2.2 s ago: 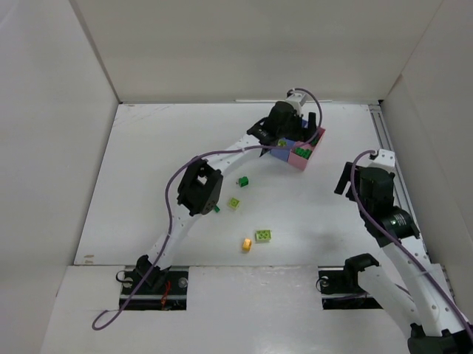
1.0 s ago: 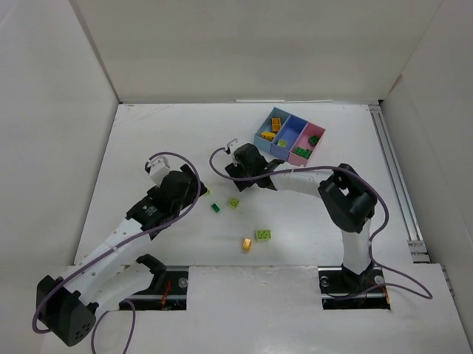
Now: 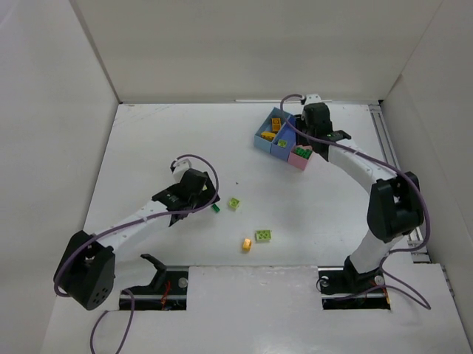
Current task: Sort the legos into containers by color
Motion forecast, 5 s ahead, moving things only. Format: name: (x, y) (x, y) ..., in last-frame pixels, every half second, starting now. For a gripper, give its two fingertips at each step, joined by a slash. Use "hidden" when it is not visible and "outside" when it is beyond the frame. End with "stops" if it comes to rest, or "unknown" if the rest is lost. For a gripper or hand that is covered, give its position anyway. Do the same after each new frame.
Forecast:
small dark green brick: (216, 208) (216, 208) (216, 208) (214, 210) hidden hidden hidden hidden (300, 151) stops
robot's left gripper: (193, 205)/(215, 196) (197, 205)/(219, 197) (204, 206)/(221, 200) (211, 206)/(215, 205) (225, 176)/(228, 175) (292, 120)/(295, 120) (305, 137)/(316, 140) (281, 138)/(304, 144) (202, 163)/(230, 157) (178, 195)/(203, 182) (175, 202)/(199, 187)
robot's right gripper: (298, 136)/(307, 135) (299, 140)/(317, 138) (306, 137)/(326, 135) (308, 141)/(328, 140) (319, 142)/(340, 143) (346, 153)/(368, 158) (353, 164)/(376, 171) (329, 170)/(352, 169) (260, 219)/(270, 200) (244, 249)/(245, 227) (246, 249)/(248, 236)

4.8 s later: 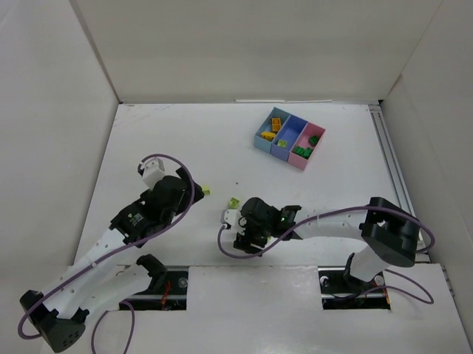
robot's left gripper: (175, 202)/(200, 187) (176, 203)/(200, 188) (178, 193)/(202, 179) (184, 190)/(208, 180) (185, 188)/(209, 180) (189, 184)/(212, 179) (195, 188)/(210, 184) (200, 184)/(209, 182) (200, 165)/(219, 159) (198, 195)/(215, 181) (200, 196)/(210, 185)
robot's right gripper: (245, 252)/(248, 233) (245, 242)/(248, 233) (248, 154)/(255, 148) (268, 124)/(276, 120) (266, 129)/(281, 121) (275, 134)/(290, 125) (280, 146)/(297, 138) (303, 138)/(322, 134) (320, 149)/(341, 148) (319, 155)/(340, 154) (322, 157)/(343, 156)

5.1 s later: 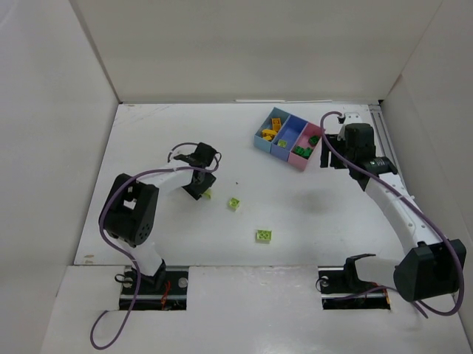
narrow lime brick: (205, 192) (208, 192) hidden hidden (294, 131) (294, 131) (294, 131) (294, 131) hidden hidden hidden
robot's left gripper: (201, 194)/(208, 186) (210, 180)/(215, 177) (271, 116)/(277, 115) (285, 121)/(291, 121) (270, 130)/(293, 130) (207, 146)/(233, 141) (188, 187)/(212, 177) (188, 192)/(212, 182) (196, 194)/(220, 187) (209, 193)/(234, 192) (220, 192)/(244, 196)
robot's right gripper: (322, 157)/(343, 156) (326, 156)/(347, 156) (338, 162)/(360, 164) (340, 167)/(362, 170) (321, 172)/(343, 170) (259, 226)/(272, 211) (253, 242)/(264, 225) (261, 241)/(266, 234) (256, 206)/(263, 200) (284, 133)/(292, 130) (282, 140)/(298, 133)

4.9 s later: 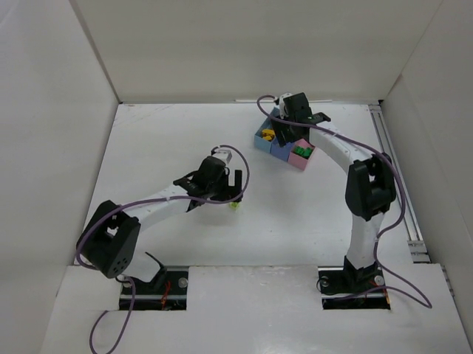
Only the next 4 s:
small square lime brick: (234, 203) (234, 203) (234, 203) hidden hidden (287, 140) stops
robot's left gripper: (218, 192)/(242, 195) (224, 194)/(243, 199) (232, 200)/(239, 202) (242, 179)/(249, 181) (279, 127)/(286, 129) (278, 125)/(298, 131) (228, 120)/(257, 123) (167, 172)/(192, 159) (161, 174)/(187, 159)
robot's right gripper: (282, 141)/(298, 133) (293, 138)/(311, 131) (301, 149)/(319, 143) (312, 145)/(332, 143) (333, 167)/(355, 168) (332, 175)/(355, 176) (333, 170)/(360, 173) (336, 164)/(363, 168) (336, 163)/(363, 168)

